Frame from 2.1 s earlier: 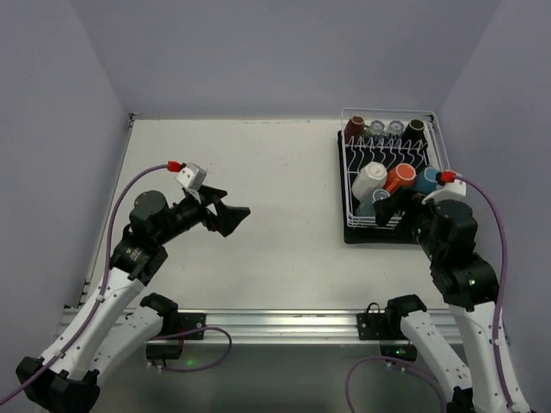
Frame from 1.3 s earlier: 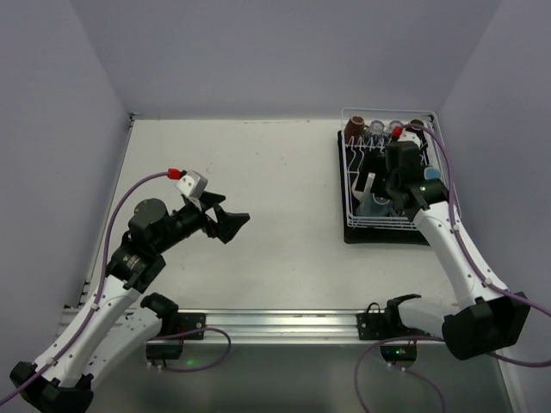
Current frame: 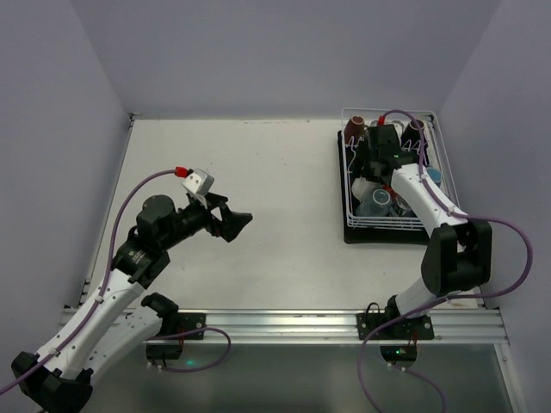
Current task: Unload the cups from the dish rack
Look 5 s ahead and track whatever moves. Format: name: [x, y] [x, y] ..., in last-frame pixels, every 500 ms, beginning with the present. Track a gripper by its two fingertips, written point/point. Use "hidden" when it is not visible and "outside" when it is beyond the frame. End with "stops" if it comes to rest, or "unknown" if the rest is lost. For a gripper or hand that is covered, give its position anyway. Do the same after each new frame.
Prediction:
white mug: [368, 182] [369, 179] [351, 171] [304, 182] [283, 186] [258, 163] hidden [182, 162] [177, 171] [175, 170] hidden
robot's left gripper: [229, 200]/[252, 216] [229, 199]/[252, 215] [245, 199]/[263, 210] [275, 196]/[280, 205] [282, 196]/[284, 199] [268, 165]/[270, 165] [200, 165]/[202, 165] [192, 167]/[194, 167] [186, 171]/[192, 170] [174, 158]/[200, 154] [216, 140]/[244, 142]
robot's right gripper: [361, 173]/[384, 178] [365, 169]/[389, 175] [373, 149]/[397, 157] [312, 174]/[323, 176] [290, 184]/[296, 187] [292, 191]/[300, 196] [302, 210]/[321, 211] [304, 217]/[326, 216] [307, 219]/[331, 218] [332, 213]/[360, 215] [366, 198]/[397, 209]

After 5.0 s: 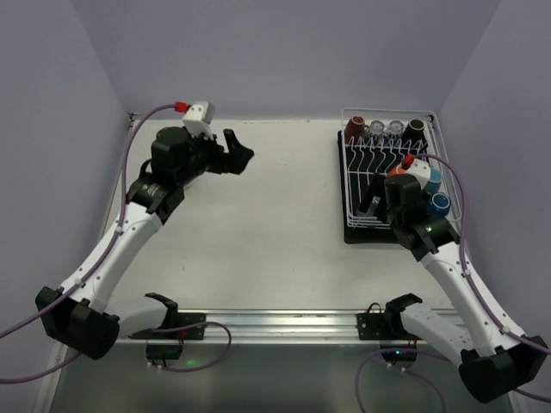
grey-blue mug: [373, 205] [372, 205] [370, 205] [368, 201] [362, 184] [342, 181] [322, 181] [268, 163] [231, 166] [214, 172] [210, 169]
robot's left gripper: [224, 147]/[251, 151] [231, 193]/[253, 206] [231, 200]/[253, 213] [240, 203]/[258, 215] [287, 207]/[295, 217] [319, 193]/[325, 200] [324, 188]/[324, 189] [286, 159]/[288, 159] [228, 171]/[231, 171] [227, 164]/[230, 165] [222, 167]/[226, 168]
robot's right gripper: [366, 198]/[397, 209] [364, 199]/[394, 207] [364, 196]/[388, 202] [365, 190]/[390, 196] [367, 175]/[391, 183] [345, 175]/[362, 181] [334, 173]/[343, 181] [327, 188]/[341, 195] [331, 203]/[349, 208] [329, 209]/[349, 214] [332, 207]/[353, 212]

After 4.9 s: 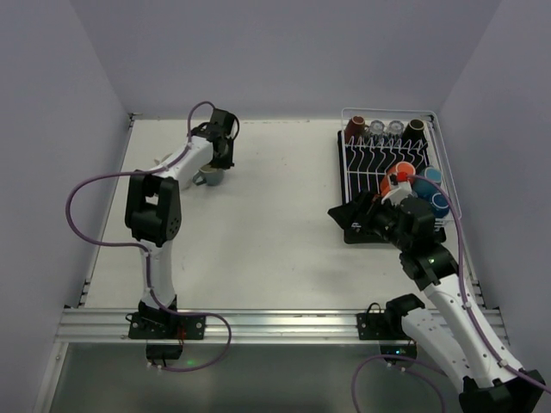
orange mug: [399, 179] [399, 179] [399, 179] [396, 181] [396, 182] [394, 180] [392, 156] [342, 184] [315, 194] [304, 191] [277, 172]
robot's left gripper: [223, 168]/[225, 168] [213, 157]/[233, 158] [225, 140]/[253, 145] [231, 202]/[252, 217] [233, 205]/[253, 221] [233, 205]/[253, 221] [240, 204]/[259, 217] [279, 197]/[290, 204] [304, 196]/[309, 200] [306, 194]/[306, 195] [283, 161]/[284, 161]
robot's right gripper: [330, 210]/[351, 215] [347, 196]/[371, 203] [379, 170]/[405, 182] [390, 167]/[417, 180] [388, 169]/[414, 181] [388, 168]/[410, 178] [390, 142]/[413, 153] [343, 175]/[357, 183] [316, 189]/[323, 194] [311, 185]/[313, 192] [314, 198]/[323, 205]

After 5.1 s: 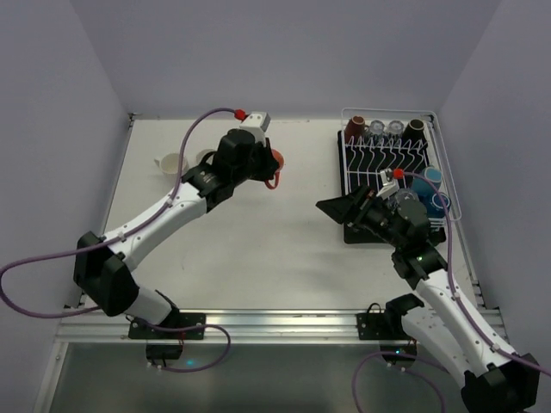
orange mug: [268, 164] [252, 168] [245, 167] stops
clear glass tumbler: [403, 203] [403, 203] [403, 203] hidden hidden [402, 203] [400, 202] [397, 200] [380, 183] [329, 202] [312, 200]
robot's left gripper: [276, 164]/[278, 164] [256, 168]/[257, 168] [254, 169]/[255, 169] [246, 164]/[261, 168] [241, 135]/[268, 139] [253, 180]/[276, 195] [238, 222]/[258, 239] [242, 221]/[261, 239] [272, 216]/[283, 231] [303, 220]/[307, 231] [313, 219]/[313, 219]
robot's right gripper: [319, 203]/[330, 208] [327, 218]/[344, 221] [326, 219]/[343, 222] [336, 209]/[356, 213] [373, 192]/[396, 201] [395, 192]/[420, 206] [391, 191]/[418, 206] [392, 190]/[411, 200] [387, 173]/[404, 183] [330, 205]/[336, 207] [320, 208]/[324, 211]

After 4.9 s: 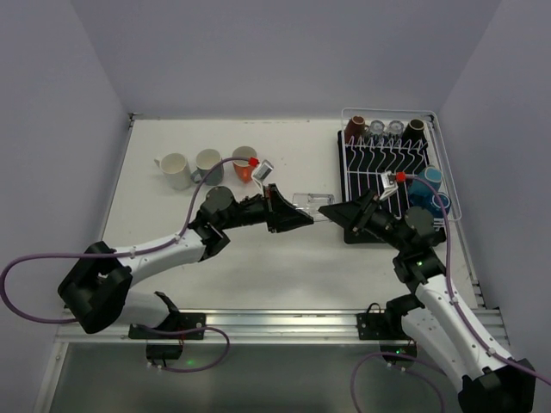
clear glass tumbler: [313, 207] [308, 169] hidden hidden [277, 167] stops
dark blue mug: [435, 206] [435, 206] [435, 206] [435, 206] [435, 206] [435, 206] hidden [434, 206] [426, 206] [423, 204] [409, 199]
robot's left gripper: [313, 219]/[313, 221] [314, 182]/[314, 182] [301, 163]/[302, 163] [284, 167]/[285, 167] [281, 170]/[287, 172] [275, 165]/[296, 172] [282, 116]/[310, 124] [256, 186]/[277, 203] [232, 217]/[253, 236] [232, 217]/[253, 237] [239, 219]/[260, 238]
robot's right gripper: [320, 209]/[324, 212] [321, 212]/[332, 217] [337, 219]/[356, 224] [339, 222]/[360, 226] [339, 222]/[360, 226] [344, 214]/[366, 220] [391, 187]/[419, 201] [423, 188]/[448, 207] [426, 194]/[449, 213] [426, 192]/[446, 209] [415, 185]/[435, 200]

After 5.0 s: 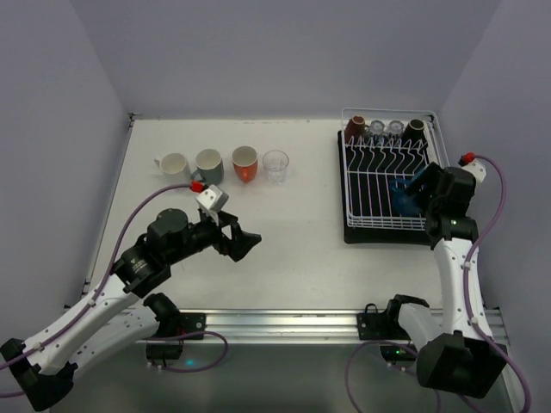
dark blue mug: [407, 199] [385, 187] [365, 181] [346, 185] [304, 191] [215, 195] [185, 213] [182, 208] stops
robot's left gripper: [240, 220]/[261, 238] [282, 212]/[299, 224] [331, 188]/[345, 199] [343, 187]/[350, 192] [315, 192]/[317, 193] [218, 206]/[222, 205] [196, 212]/[199, 211] [182, 206]/[202, 202] [179, 168]/[209, 164] [228, 200]/[248, 217] [239, 216]/[257, 241]
robot's right gripper: [414, 184]/[434, 199] [393, 175]/[410, 189] [379, 170]/[389, 180] [358, 180]/[362, 188] [343, 193]/[349, 201] [345, 208]/[358, 211] [345, 215]/[360, 216] [344, 217]/[358, 219] [361, 199]/[380, 205] [409, 165]/[433, 183] [420, 162]/[444, 180]

